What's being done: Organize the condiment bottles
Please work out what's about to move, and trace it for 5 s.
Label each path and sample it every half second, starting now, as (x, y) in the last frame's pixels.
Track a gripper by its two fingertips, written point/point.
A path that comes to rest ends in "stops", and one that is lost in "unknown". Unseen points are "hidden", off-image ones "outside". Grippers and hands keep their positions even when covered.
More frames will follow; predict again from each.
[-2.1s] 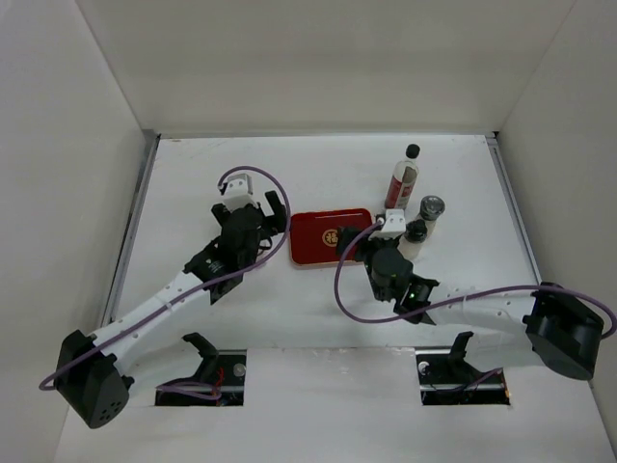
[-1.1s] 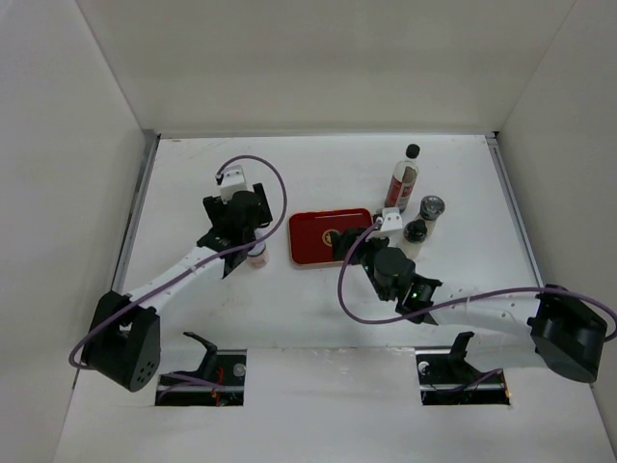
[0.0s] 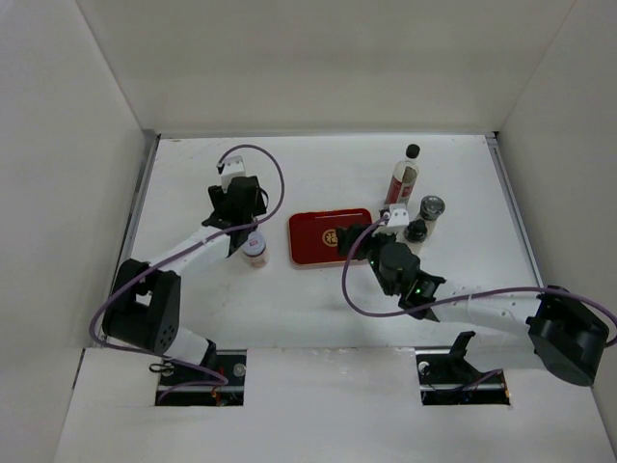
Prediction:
tall red-labelled bottle: (403, 180) (403, 180) (403, 180) (403, 180) (403, 180) hidden (403, 180) (403, 180) (367, 175) (346, 199) (335, 202)
robot's left gripper: (229, 205)/(252, 200) (256, 187)/(282, 184) (297, 207)/(321, 209) (296, 199)/(327, 201) (276, 193)/(298, 192) (221, 223)/(235, 217) (215, 227)/(234, 216) stops
robot's right gripper: (337, 227)/(364, 224) (345, 224)/(366, 223) (364, 218)/(374, 219) (360, 217)/(383, 221) (369, 215)/(372, 215) (380, 159)/(394, 162) (400, 143)/(428, 149) (406, 150)/(418, 152) (373, 144)/(386, 144) (338, 170)/(351, 168) (332, 173)/(345, 171)

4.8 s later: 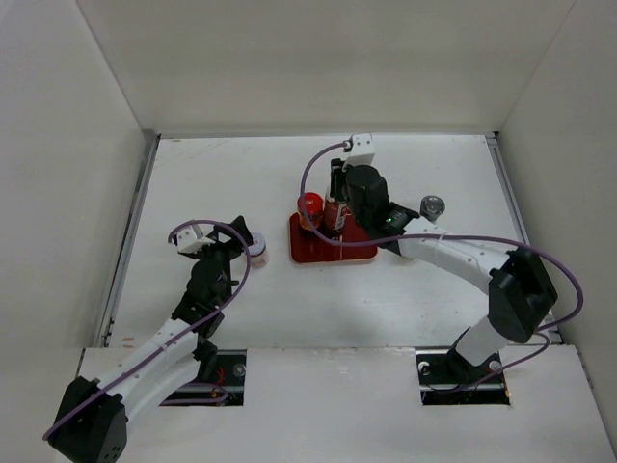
small black-capped white bottle: hidden hidden (413, 239) (413, 239) hidden (361, 209) (360, 215) stops
robot's left gripper: (215, 229)/(239, 216) (215, 229)/(240, 216) (218, 229)/(242, 217) (221, 229)/(246, 217) (222, 229)/(246, 217) (221, 229)/(246, 217) (221, 231)/(247, 219) (221, 229)/(253, 216) (237, 240)/(264, 235) (248, 238)/(271, 237) (298, 221)/(321, 224)
robot's right gripper: (332, 172)/(345, 170) (325, 172)/(354, 168) (394, 196)/(411, 199) (399, 225)/(430, 232) (397, 224)/(419, 228) (357, 200)/(378, 202) (349, 202)/(375, 203) (374, 201)/(403, 209) (372, 219)/(401, 226) stops

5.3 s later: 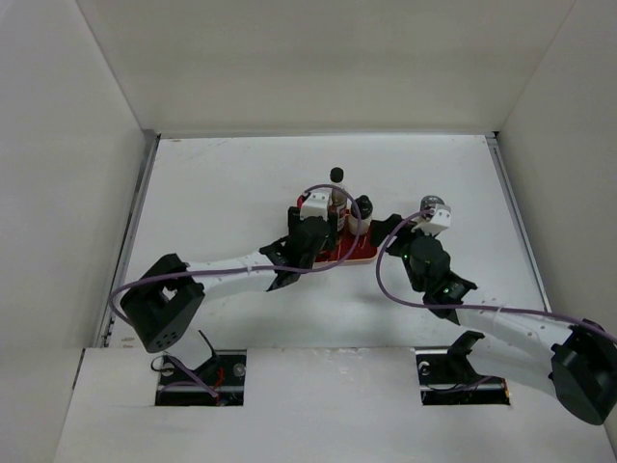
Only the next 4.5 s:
grey-capped salt grinder: (428, 216) (428, 216) (428, 216) (428, 216) (416, 219) (389, 225) (352, 233) stops
robot's left gripper: (308, 224)/(330, 228) (310, 225)/(341, 232) (270, 217)/(307, 217) (239, 234)/(273, 227) (239, 235)/(272, 227) (232, 236)/(264, 225) (230, 239)/(261, 226) (231, 242)/(262, 230) (241, 233)/(274, 222) (252, 226)/(286, 217)
robot's right gripper: (373, 220)/(401, 226) (374, 220)/(403, 226) (409, 195)/(440, 209) (422, 197)/(453, 209) (420, 202)/(443, 209) (372, 212)/(396, 214) (344, 220)/(367, 220) (338, 220)/(366, 218) (381, 202)/(412, 209) (397, 216)/(426, 228)

